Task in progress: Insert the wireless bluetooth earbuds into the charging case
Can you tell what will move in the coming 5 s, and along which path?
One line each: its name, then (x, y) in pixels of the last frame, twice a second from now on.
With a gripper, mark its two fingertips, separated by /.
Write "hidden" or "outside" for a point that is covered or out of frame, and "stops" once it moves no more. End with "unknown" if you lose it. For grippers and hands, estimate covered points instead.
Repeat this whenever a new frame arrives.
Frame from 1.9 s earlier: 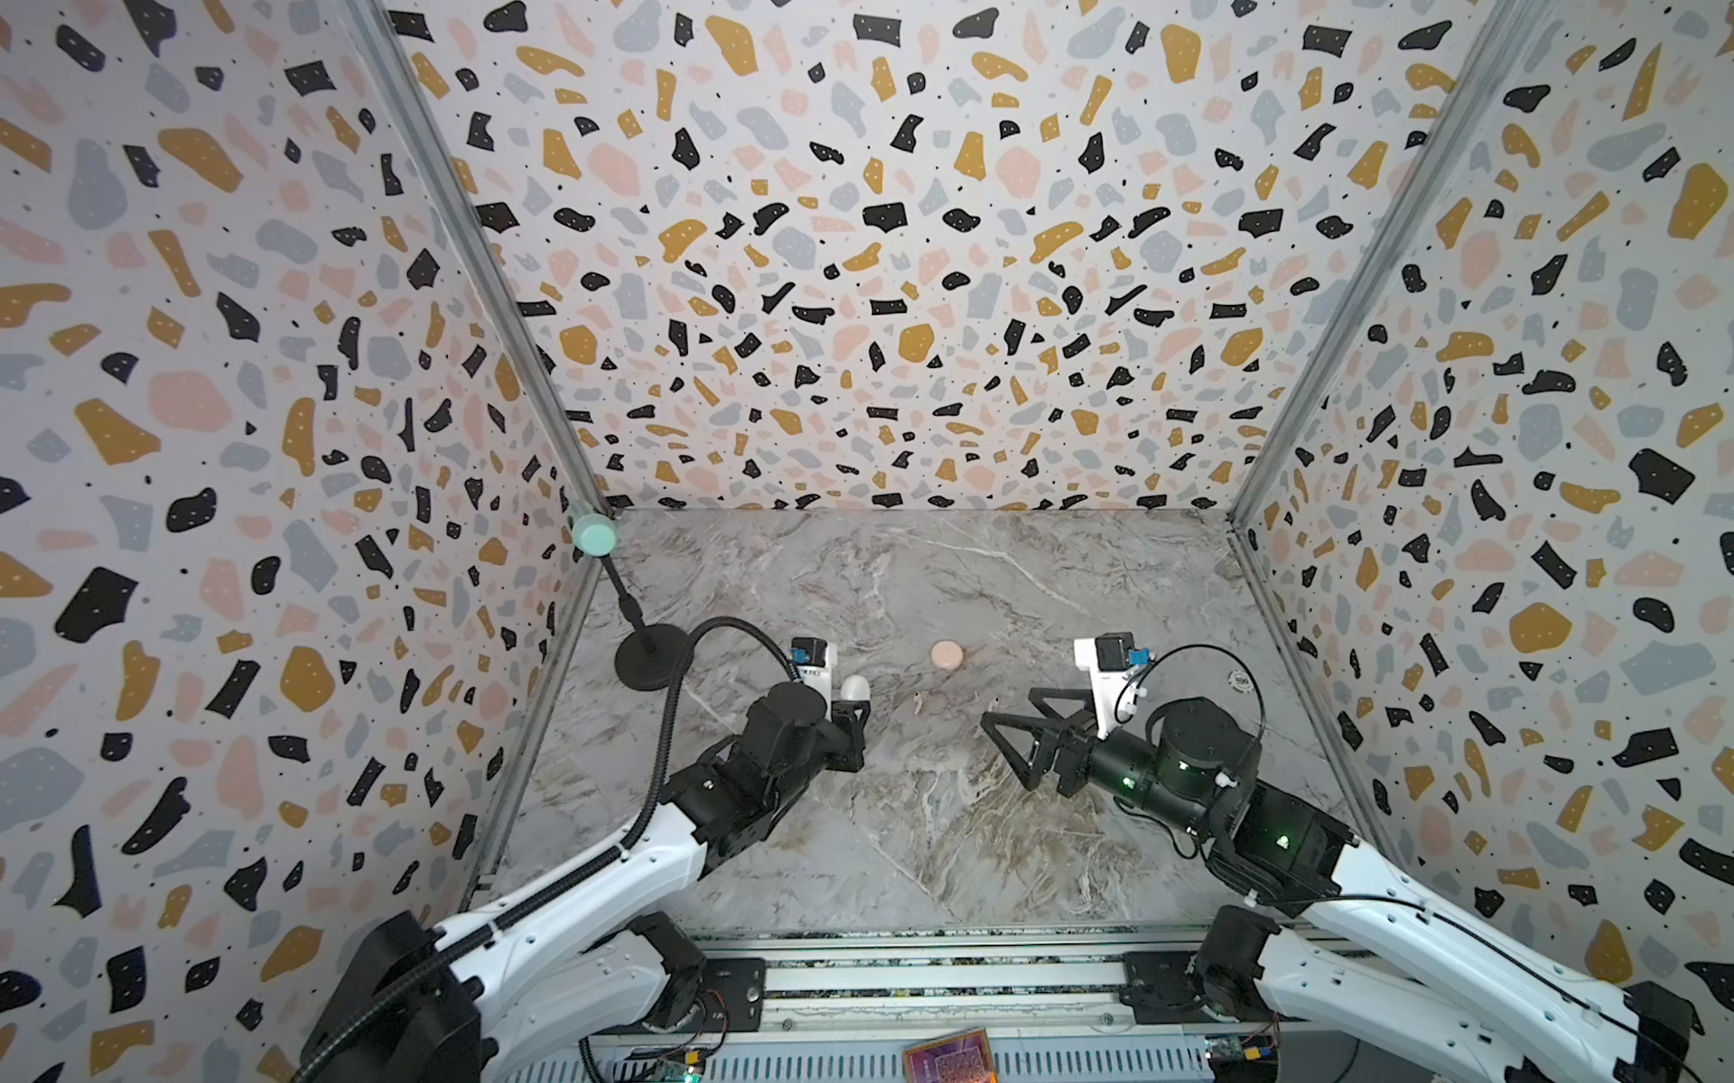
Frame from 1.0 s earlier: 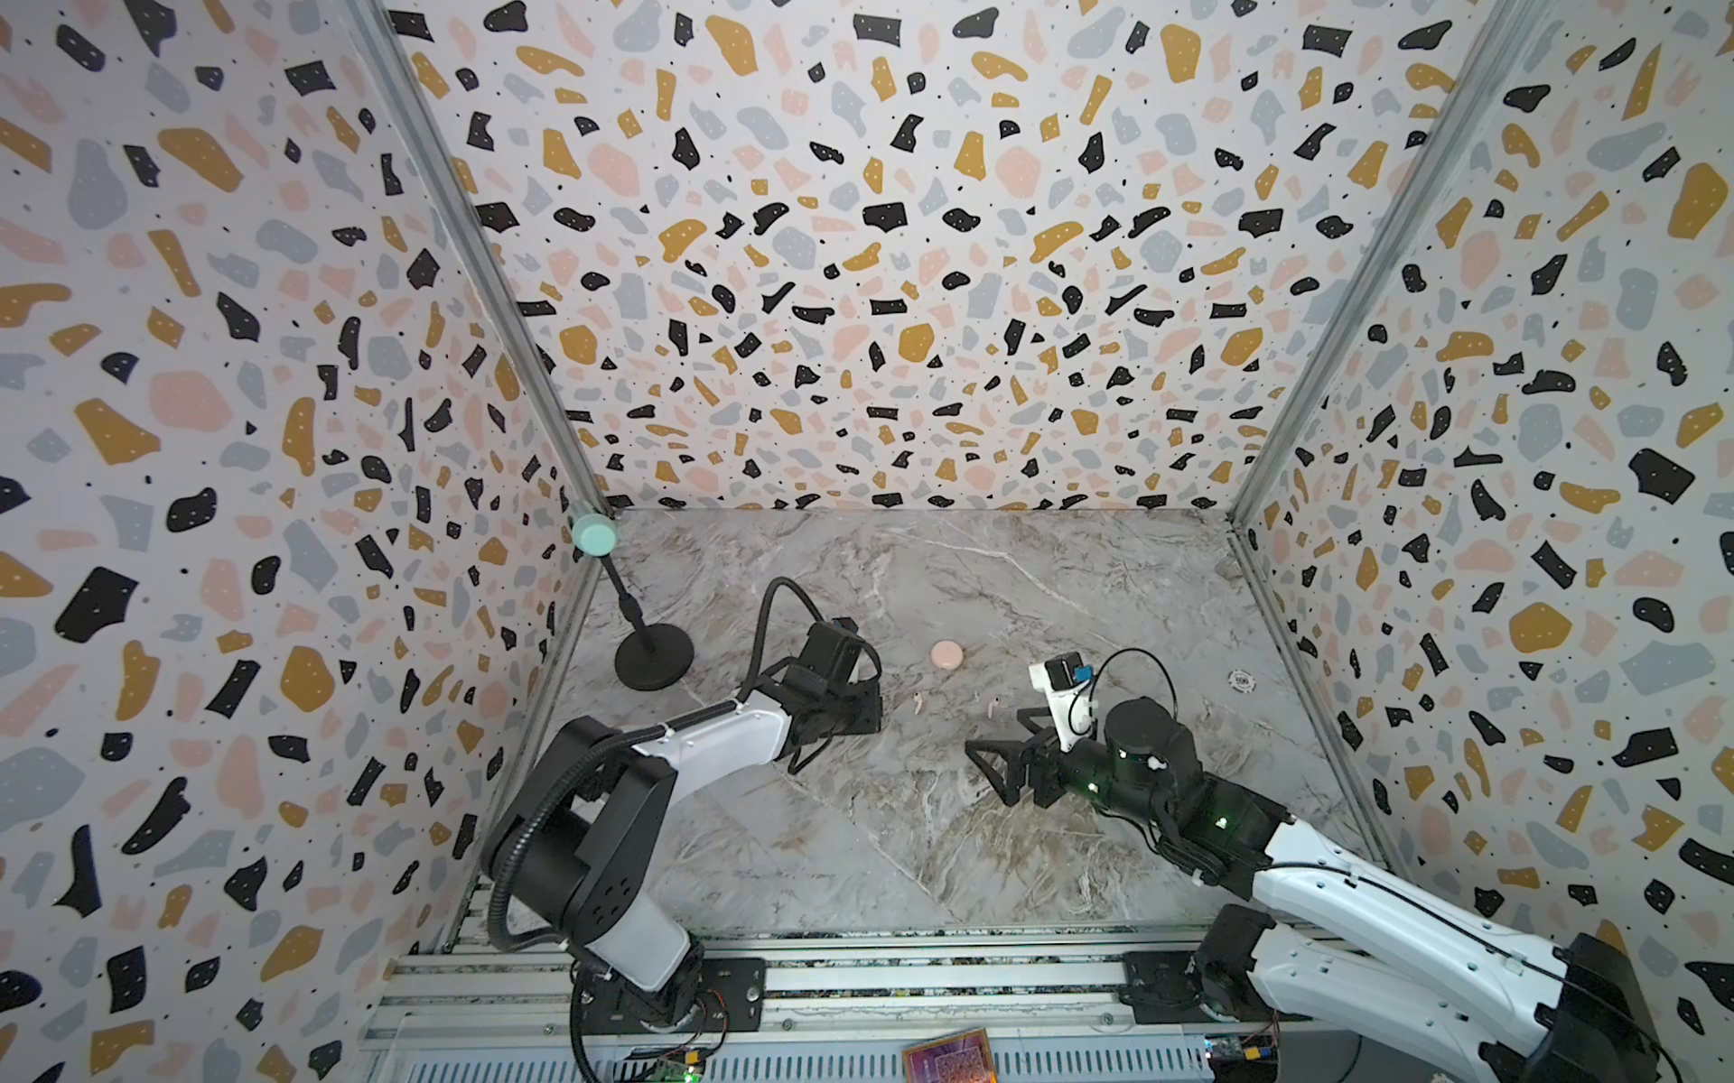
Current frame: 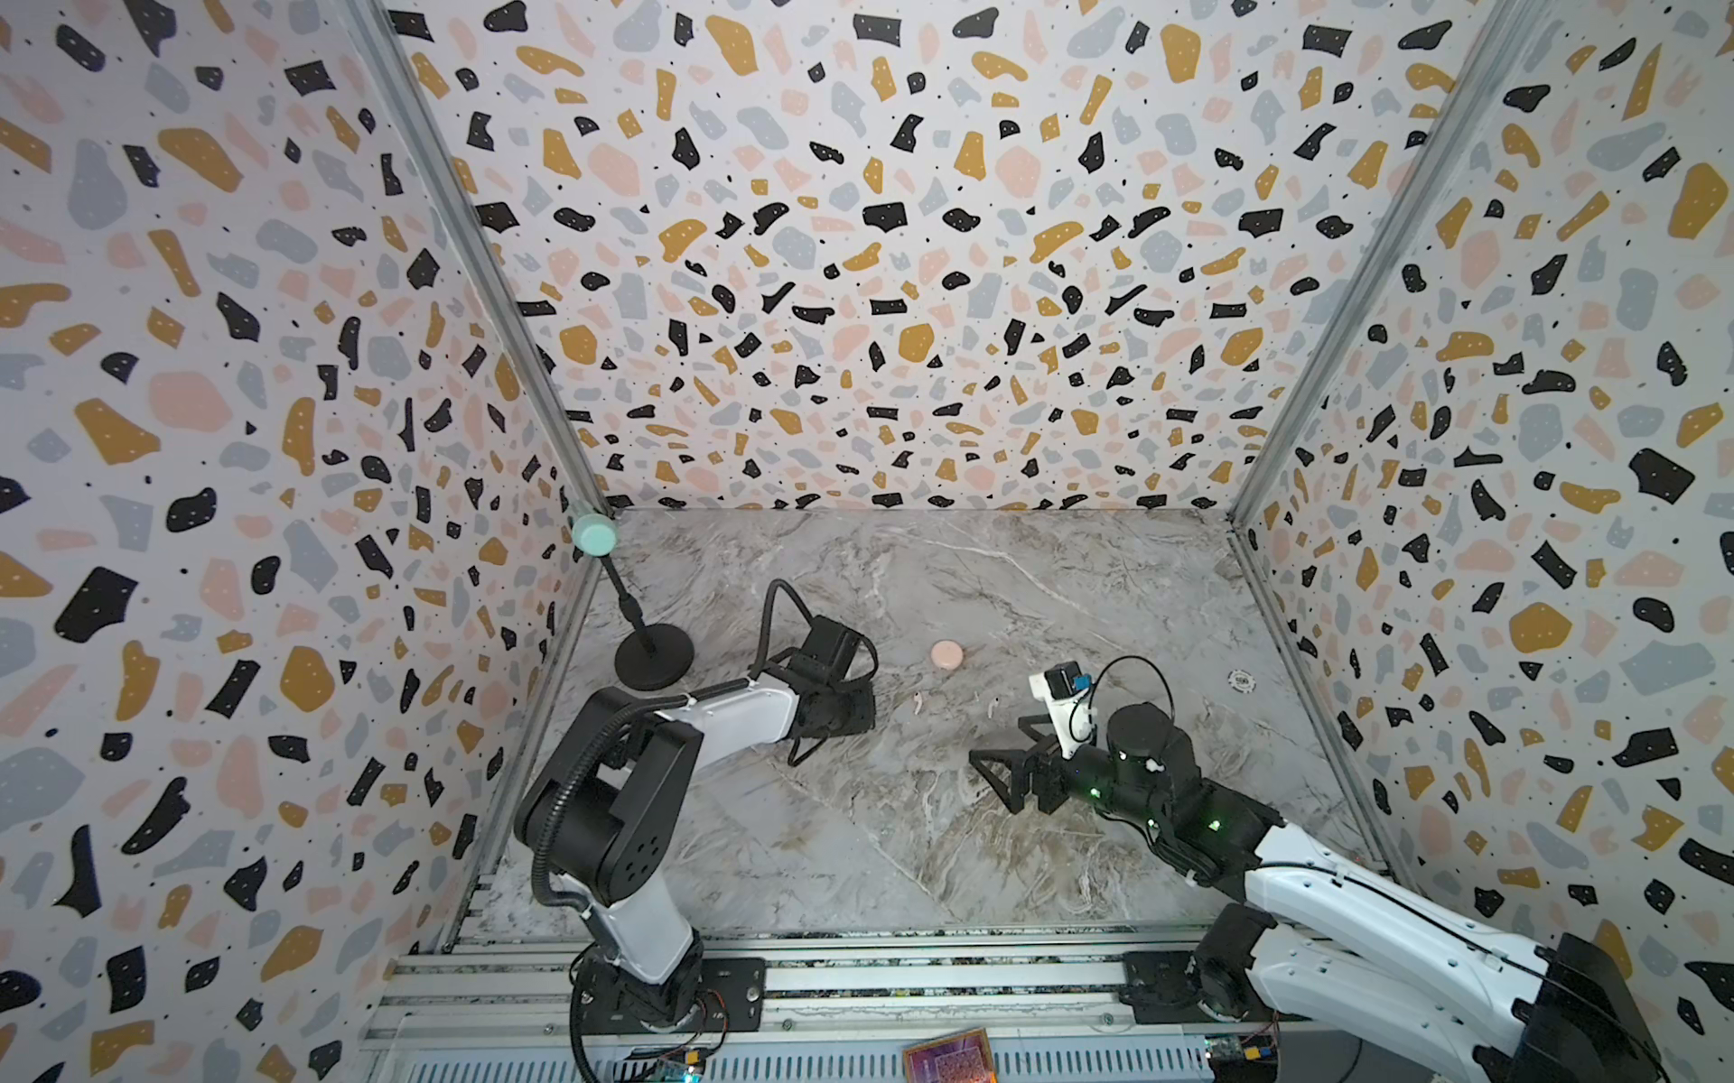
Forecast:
robot's left gripper: (854, 717)/(868, 716) (851, 721)/(865, 720) (849, 722)/(864, 720) (839, 728)/(860, 726) (830, 724)/(853, 723) (823, 725)/(856, 723) (816, 710)/(860, 708) (803, 629)/(873, 627) (749, 644)/(824, 637) (803, 652)/(874, 655) (885, 650)/(952, 664)
robot's right gripper: (972, 753)/(1017, 723) (972, 755)/(1016, 724) (971, 758)/(1014, 727) (970, 759)/(1012, 728) (969, 759)/(1011, 727) (968, 760)/(1010, 728) (969, 761)/(1010, 730) (973, 719)/(1026, 707) (963, 681)/(1027, 687) (998, 667)/(1059, 684) (1056, 660)/(1117, 681)

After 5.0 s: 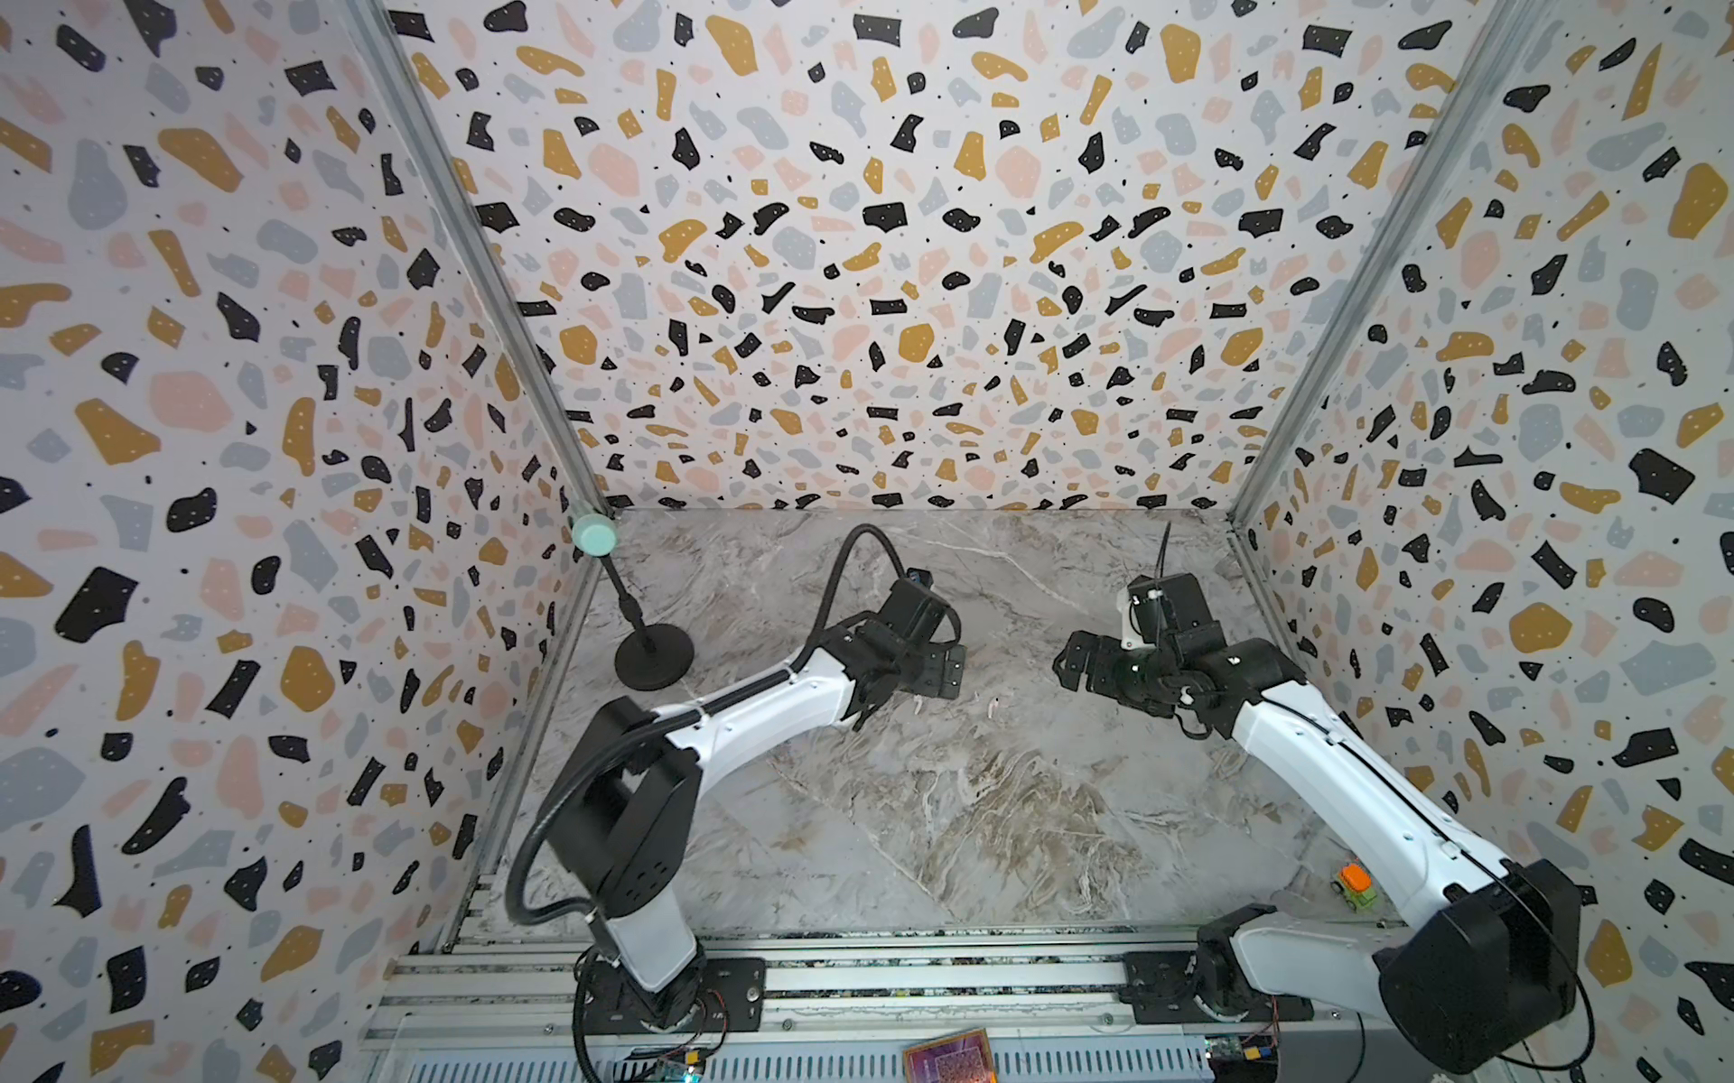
robot's left gripper: (885, 650)/(952, 664) (922, 642)/(978, 658) (920, 651)/(970, 667) (929, 651)/(969, 664) (937, 652)/(965, 662) (927, 657)/(956, 669) (933, 666)/(964, 685) (882, 714)/(912, 742) (896, 749)/(919, 784) (907, 753)/(928, 789) (909, 756)/(929, 792)
robot's right gripper: (1056, 660)/(1117, 681) (1074, 659)/(1137, 678) (1076, 661)/(1139, 679) (1076, 661)/(1138, 679) (1076, 660)/(1139, 678) (1075, 661)/(1138, 679) (1058, 673)/(1114, 685) (1009, 697)/(1048, 686) (949, 744)/(979, 726) (922, 774)/(942, 758) (913, 778)/(927, 766)

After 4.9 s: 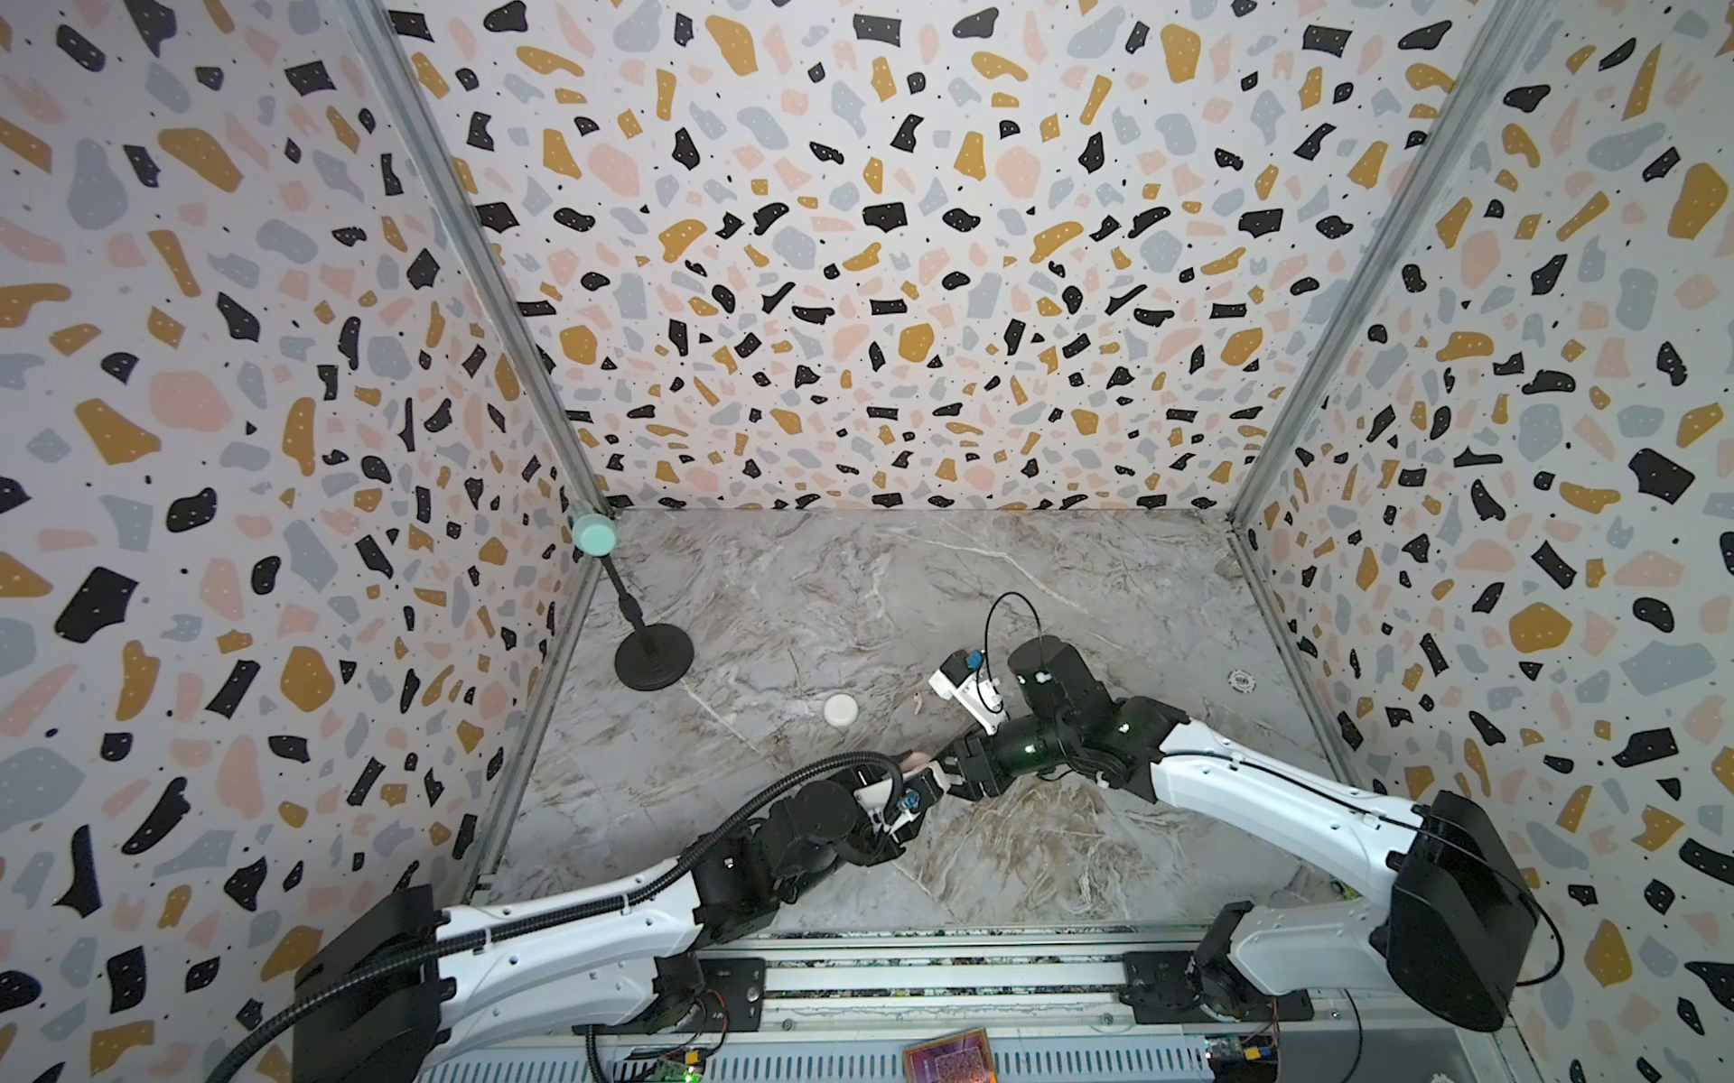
pink round charging case: (916, 764) (916, 764) (916, 764) (918, 758) (967, 701) (1006, 681) (1003, 714) (975, 766) (954, 807) (948, 816) (946, 820)
robot's left gripper: (908, 756)/(929, 792) (908, 755)/(929, 792) (906, 752)/(928, 788) (901, 741)/(936, 798) (883, 699)/(940, 778) (876, 682)/(925, 743) (914, 731)/(941, 794) (932, 762)/(946, 811) (944, 810)/(955, 855) (946, 824)/(954, 862) (948, 832)/(954, 859)
robot's right gripper: (914, 777)/(929, 764) (910, 777)/(920, 770) (911, 776)/(918, 771) (914, 773)/(920, 767) (970, 701)/(977, 696) (1011, 685)/(1019, 677) (1005, 723)/(1009, 711) (978, 777)/(978, 763) (958, 816)/(957, 801) (949, 833)/(948, 818) (948, 833)/(948, 818)

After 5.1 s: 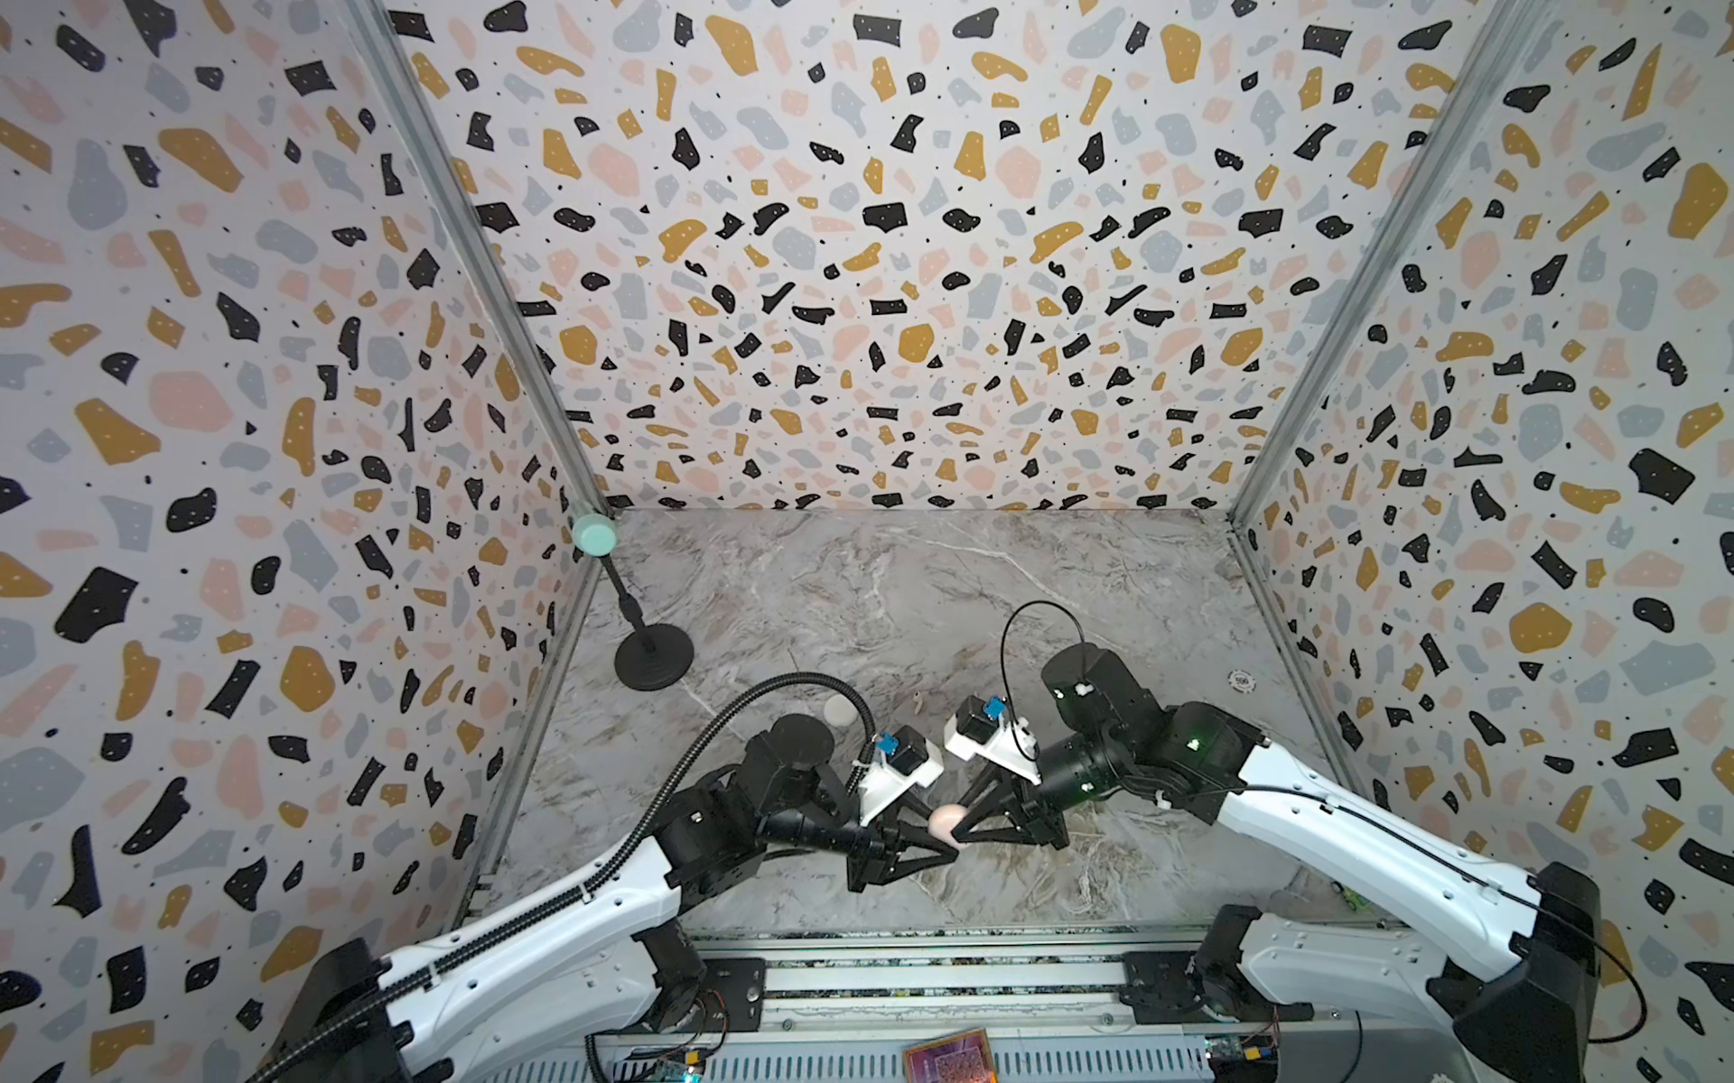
pink round charging case: (946, 820) (945, 824) (940, 819) (921, 788) (897, 779) (888, 778) (897, 782) (906, 791) (909, 796) stops
robot's left gripper: (949, 833)/(954, 859) (950, 840)/(953, 859) (948, 838)/(951, 856) (924, 785)/(932, 802) (892, 782)/(901, 800) (890, 779)/(899, 796) (905, 776)/(913, 795) (907, 790)/(915, 810) (912, 798)/(919, 818) stops
robot's right gripper: (948, 833)/(948, 818) (945, 839)/(945, 824) (945, 841)/(944, 818) (977, 792)/(993, 716) (1012, 724)/(1062, 683) (990, 734)/(1045, 697) (1008, 735)/(1062, 697) (1016, 726)/(1069, 687) (994, 749)/(1041, 696) (959, 799)/(998, 724) (935, 839)/(968, 753)

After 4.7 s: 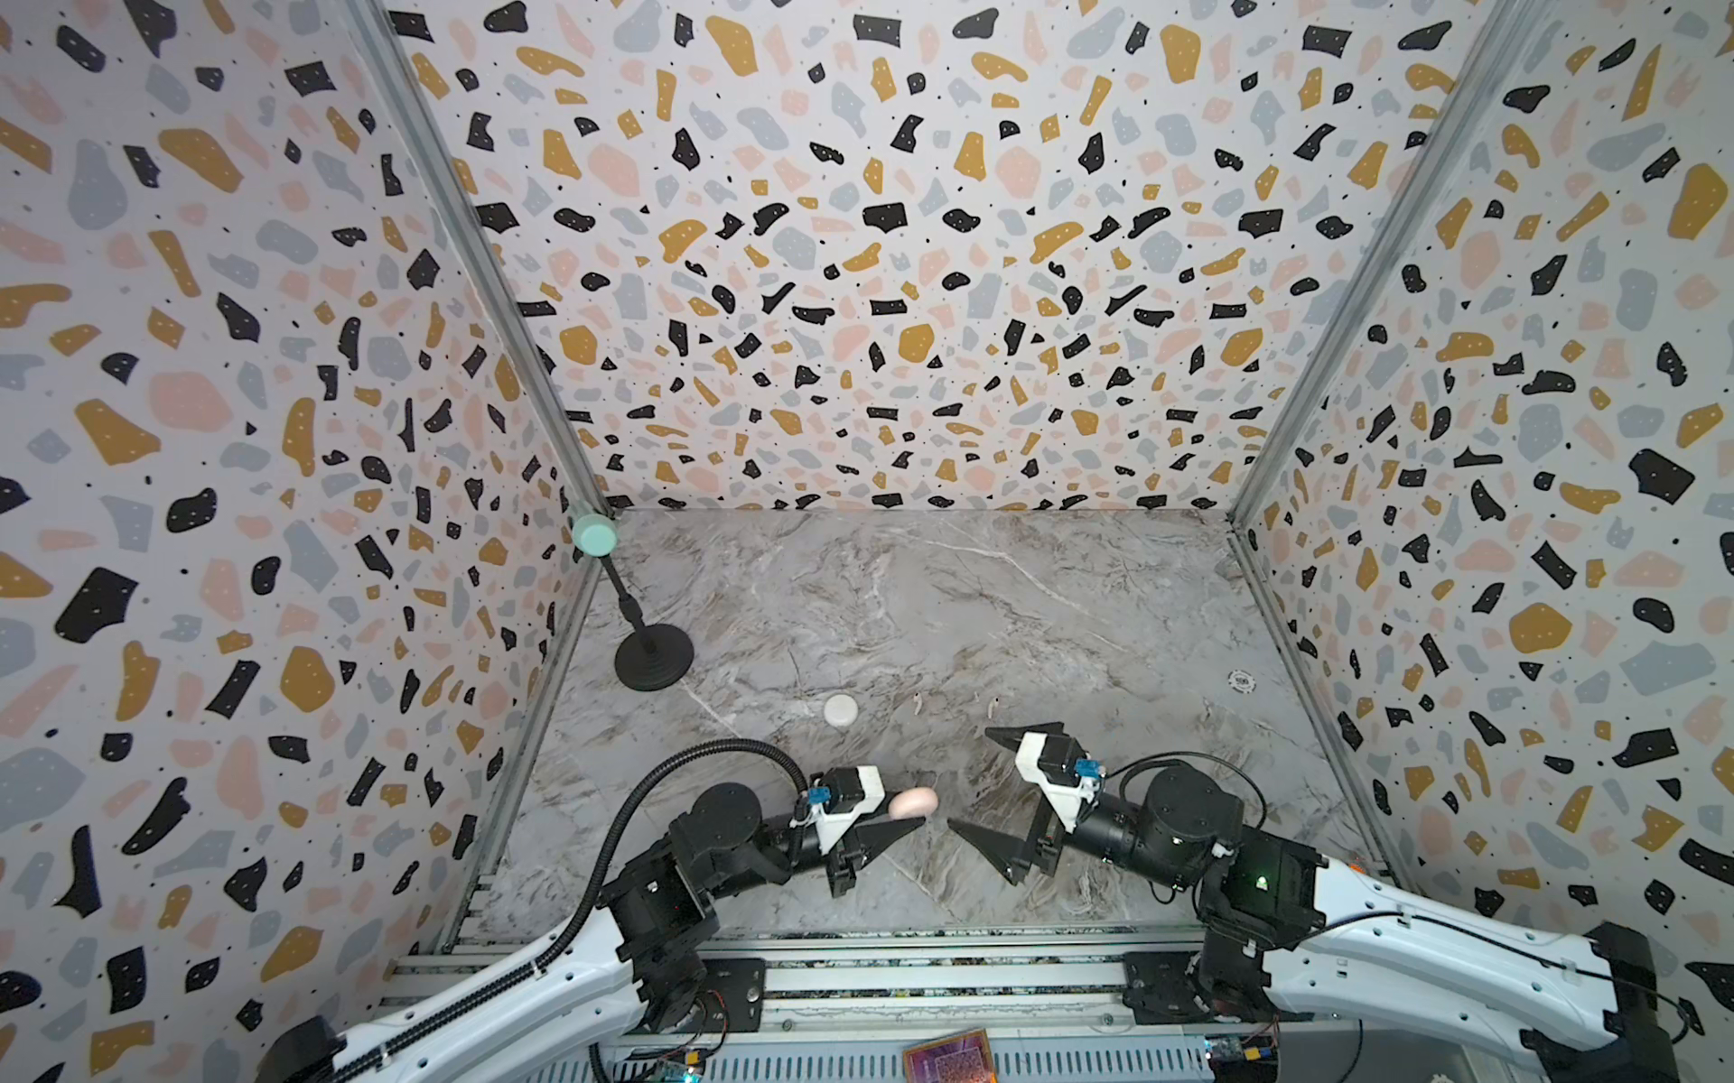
pink round charging case: (913, 801) (914, 805) (915, 809) (916, 810) (916, 807) (911, 805) (905, 803) (900, 801) (881, 799) stops
robot's left gripper: (915, 800)/(922, 820) (917, 805)/(923, 824) (918, 809)/(924, 829) (919, 809)/(924, 829) (918, 809)/(924, 830) (918, 811)/(923, 832) (920, 821)/(925, 842) (905, 805)/(911, 827) (879, 792)/(888, 813) stops
robot's right gripper: (950, 819)/(986, 736) (931, 837)/(965, 752) (929, 819)/(970, 739) (927, 817)/(969, 737) (928, 808)/(973, 730) (930, 800)/(977, 724) (929, 794)/(978, 720) (972, 704)/(1038, 670) (999, 664)/(1063, 659) (999, 678)/(1037, 682) (995, 679)/(1013, 681)

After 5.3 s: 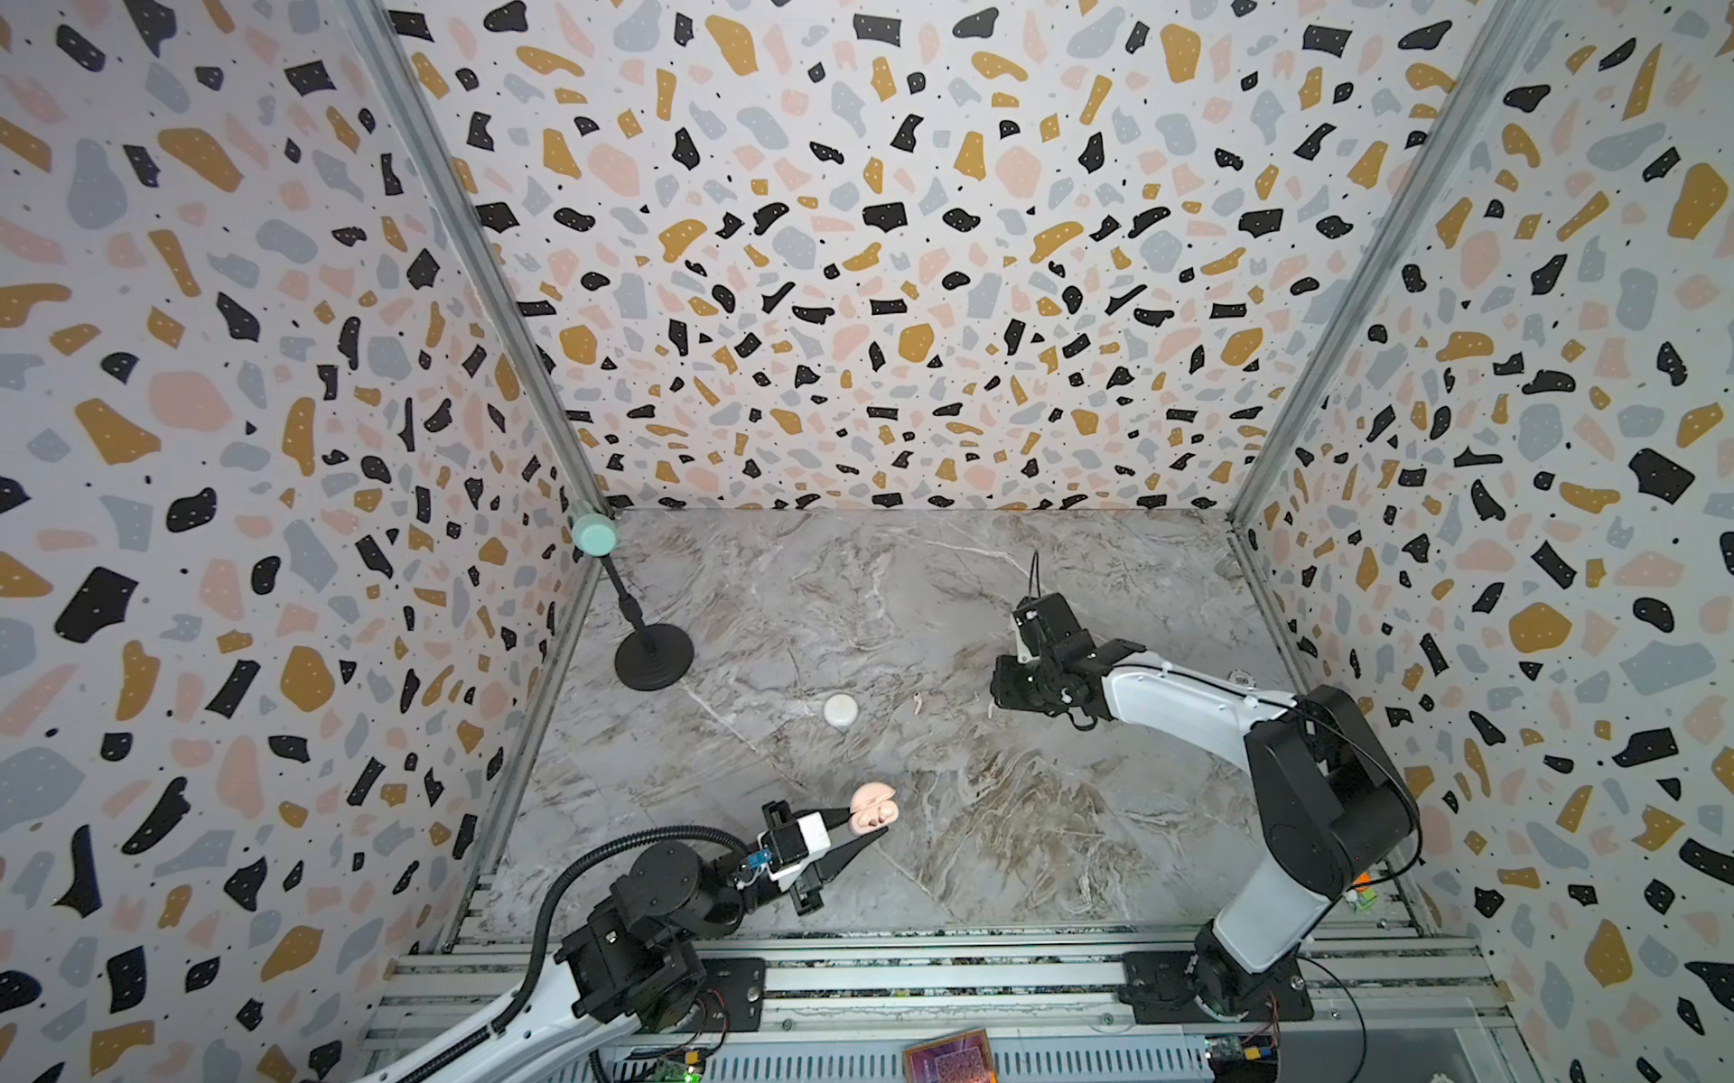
robot's right gripper: (991, 684)/(1007, 686) (987, 690)/(1000, 692) (988, 696)/(997, 697) (989, 694)/(998, 695) (992, 693)/(999, 694) (994, 690)/(998, 691) (999, 699)/(1003, 700) (1007, 715)/(1016, 718) (1008, 713)/(1020, 717) (997, 709)/(1014, 717) (1010, 723)/(1023, 730)

